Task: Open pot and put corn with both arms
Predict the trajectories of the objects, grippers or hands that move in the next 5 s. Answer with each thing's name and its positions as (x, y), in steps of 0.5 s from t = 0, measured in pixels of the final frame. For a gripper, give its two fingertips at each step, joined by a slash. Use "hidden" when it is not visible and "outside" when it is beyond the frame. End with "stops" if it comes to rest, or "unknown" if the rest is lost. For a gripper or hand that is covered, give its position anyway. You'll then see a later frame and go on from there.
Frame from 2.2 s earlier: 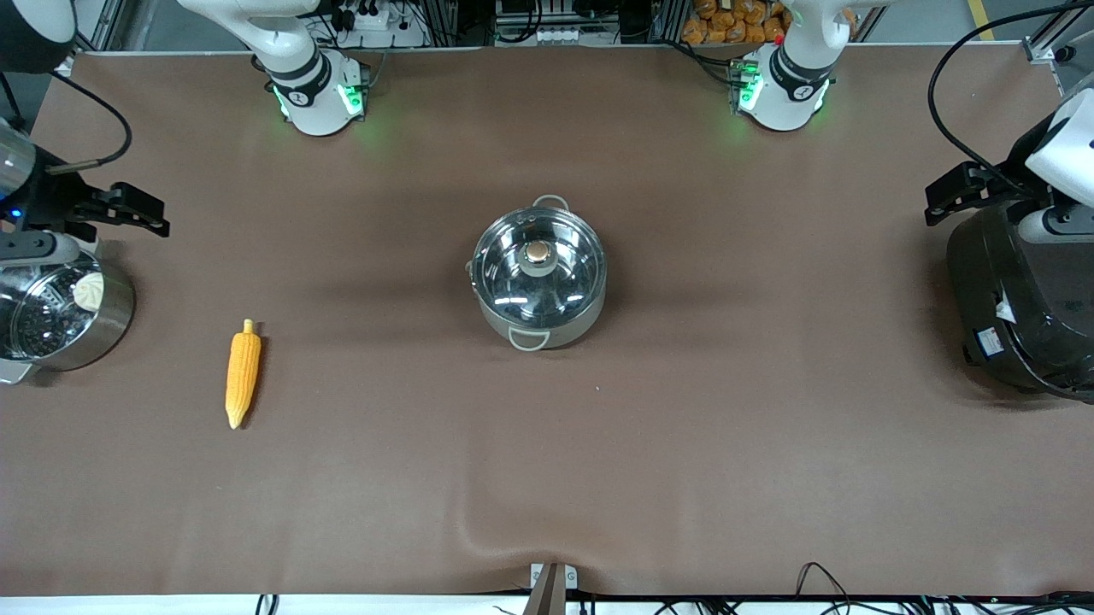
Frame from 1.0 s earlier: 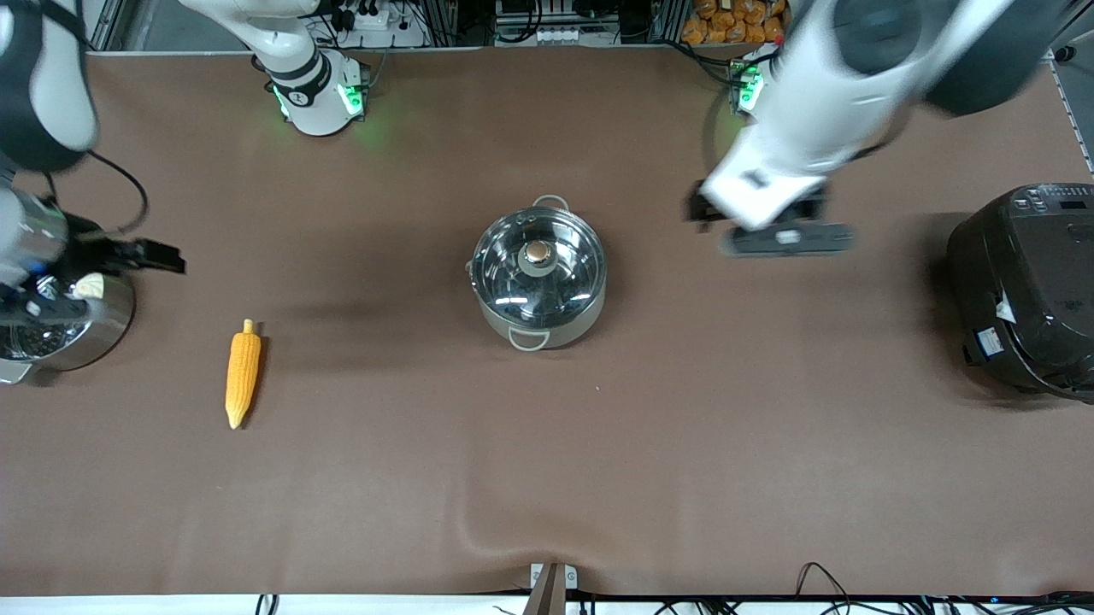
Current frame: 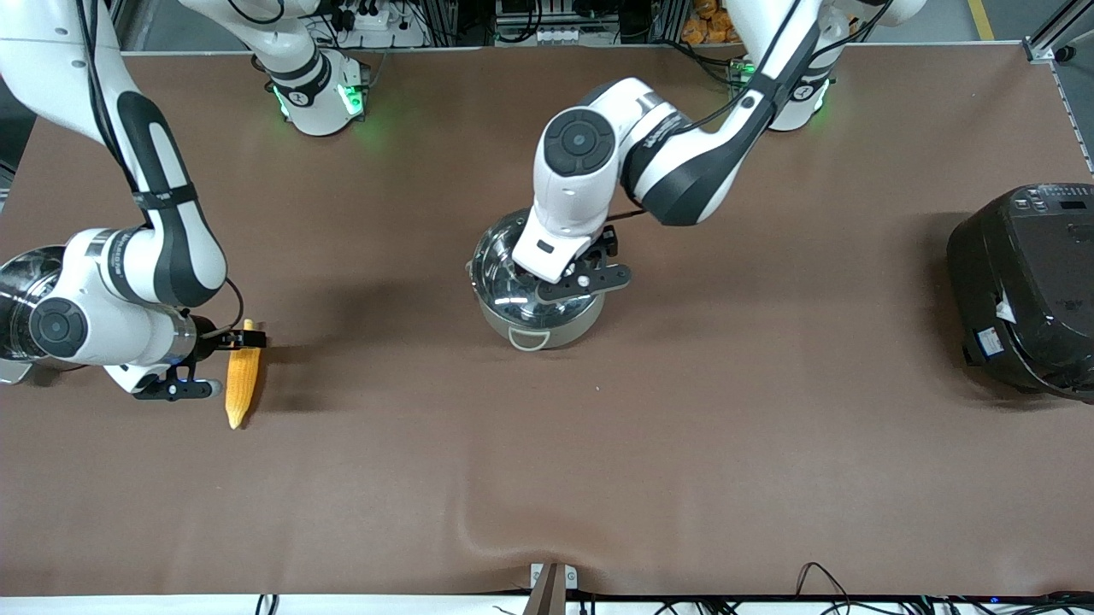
yellow corn cob: (243, 374) (243, 374) (243, 374) (243, 374) (243, 374) (242, 375) (249, 378) (274, 378) (330, 363) (428, 315) (496, 279)
glass pot lid with knob: (538, 266) (538, 266) (538, 266) (538, 266) (538, 266) (538, 266) (557, 269) (612, 280) (724, 314) (770, 323) (779, 322)
robot's left gripper: (535, 274)/(588, 263) (517, 274)/(567, 262) (518, 271)/(560, 260) (514, 265)/(555, 256) (523, 264)/(557, 256) (526, 262)/(552, 256) (529, 262)/(555, 255) (594, 271)/(623, 261) (718, 315)/(746, 303) (764, 326)/(790, 316) (776, 323)/(799, 315)
robot's right gripper: (215, 344)/(261, 342) (223, 354)/(267, 353) (227, 357)/(272, 354) (227, 361)/(271, 355) (227, 370)/(271, 362) (218, 374)/(259, 363) (232, 373)/(252, 366) (266, 377)/(282, 368) (320, 359)/(336, 346) (416, 310)/(428, 291) (481, 283)/(491, 266)

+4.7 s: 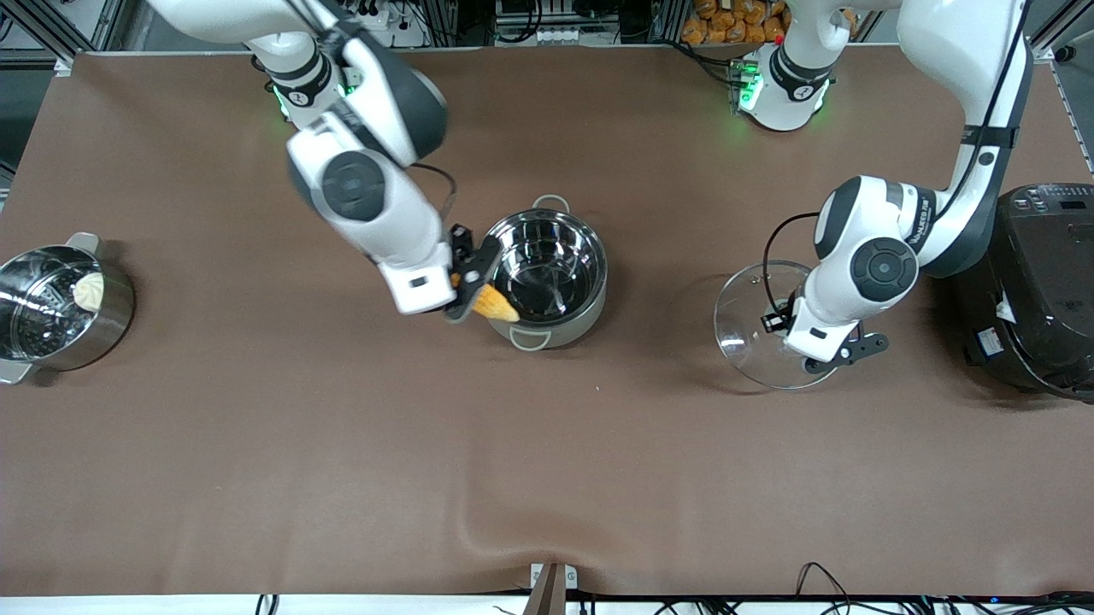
yellow corn cob: (475, 289) (510, 273) (520, 268) (530, 266) (535, 271) stops
robot's left gripper: (775, 326)/(800, 317) (772, 319)/(794, 311) (767, 316)/(791, 307) (796, 346)/(841, 328) (870, 323)/(927, 300) (907, 290)/(969, 266) (938, 249)/(1009, 233) (936, 225)/(1006, 218) (900, 213)/(971, 212) (903, 214)/(977, 212) (908, 220)/(982, 218)
robot's right gripper: (452, 295)/(462, 277) (495, 277)/(505, 261) (505, 275)/(515, 260) (516, 272)/(526, 258) (515, 275)/(545, 245) (484, 296)/(525, 268) (346, 299)/(402, 277) (242, 312)/(301, 294) (108, 278)/(176, 268) (44, 225)/(116, 226) (48, 224)/(118, 225)

